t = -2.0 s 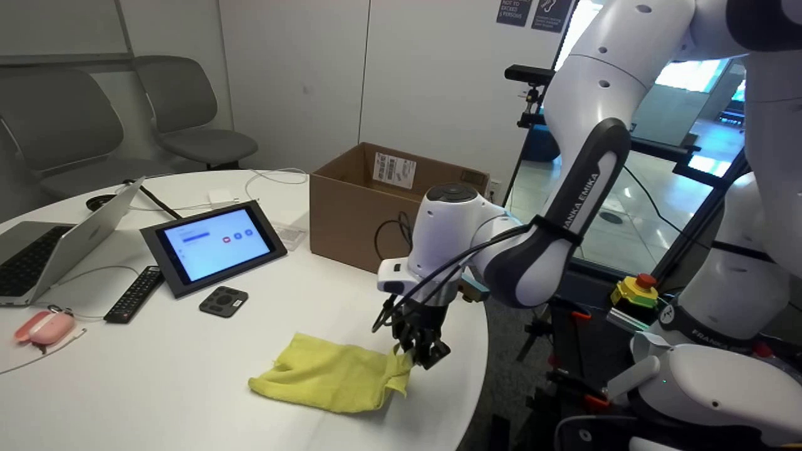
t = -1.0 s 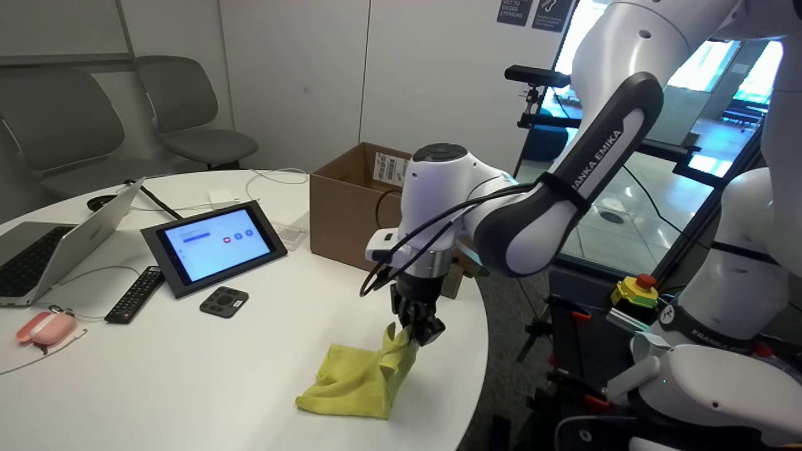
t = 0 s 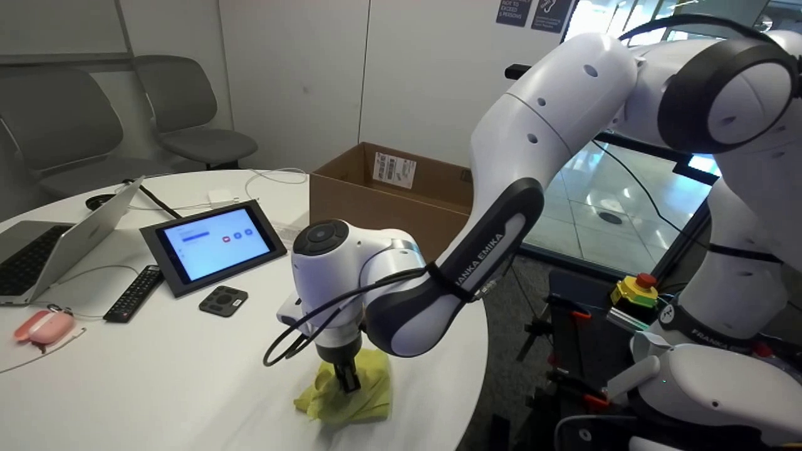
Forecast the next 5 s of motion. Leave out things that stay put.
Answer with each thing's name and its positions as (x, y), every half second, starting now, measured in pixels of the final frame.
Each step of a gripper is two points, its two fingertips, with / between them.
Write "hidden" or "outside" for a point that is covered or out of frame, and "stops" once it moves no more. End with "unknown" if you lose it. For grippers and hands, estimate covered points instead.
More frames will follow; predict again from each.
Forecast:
yellow cloth: (345, 387) (342, 381) (340, 380) (340, 380) (340, 380) (340, 380) (340, 380) (340, 380) (341, 380) (350, 360) (358, 341)
gripper: (345, 381)/(346, 384) (337, 350)/(341, 363) (335, 319)/(335, 351) (352, 317)/(343, 351) (372, 347)/(367, 385) (370, 364)/(366, 404) (361, 356)/(353, 394) (357, 364)/(350, 403) (359, 368)/(352, 402) (363, 375)/(361, 385) (371, 351)/(371, 352)

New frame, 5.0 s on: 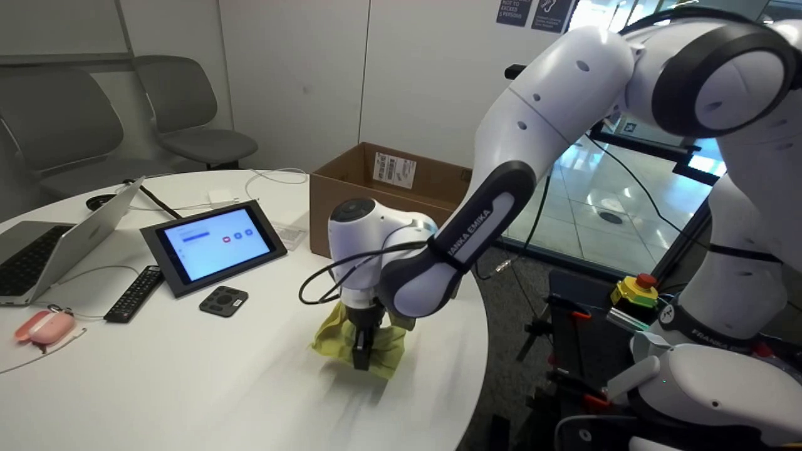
yellow cloth: (358, 341) (377, 271) (395, 201) (408, 159) (409, 173) (410, 187) (411, 195) hidden hidden hidden hidden
gripper: (371, 351)/(371, 352) (377, 281)/(377, 281) (396, 203)/(396, 203) (414, 167)/(414, 167) (414, 172)/(414, 172) (408, 188)/(408, 188) (413, 202)/(413, 202) (417, 218)/(417, 218) (423, 223)/(407, 220) (427, 213)/(399, 207) (430, 174)/(401, 167)

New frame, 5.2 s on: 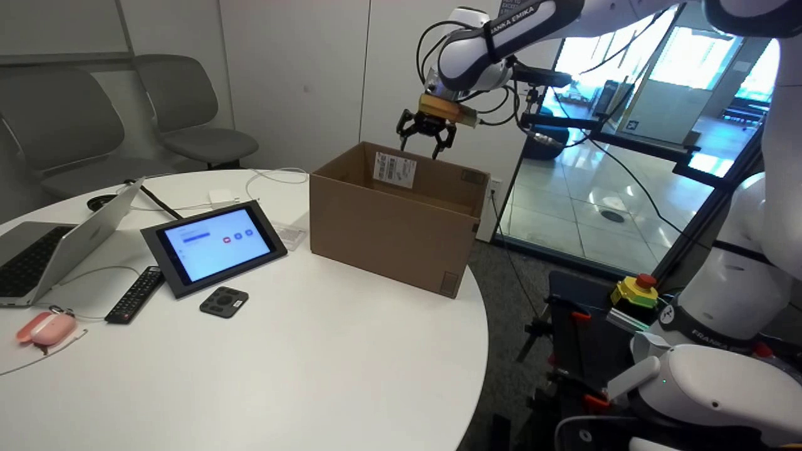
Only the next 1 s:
gripper: (433, 156)/(403, 149) (437, 131)/(405, 125) (455, 133)/(427, 134)

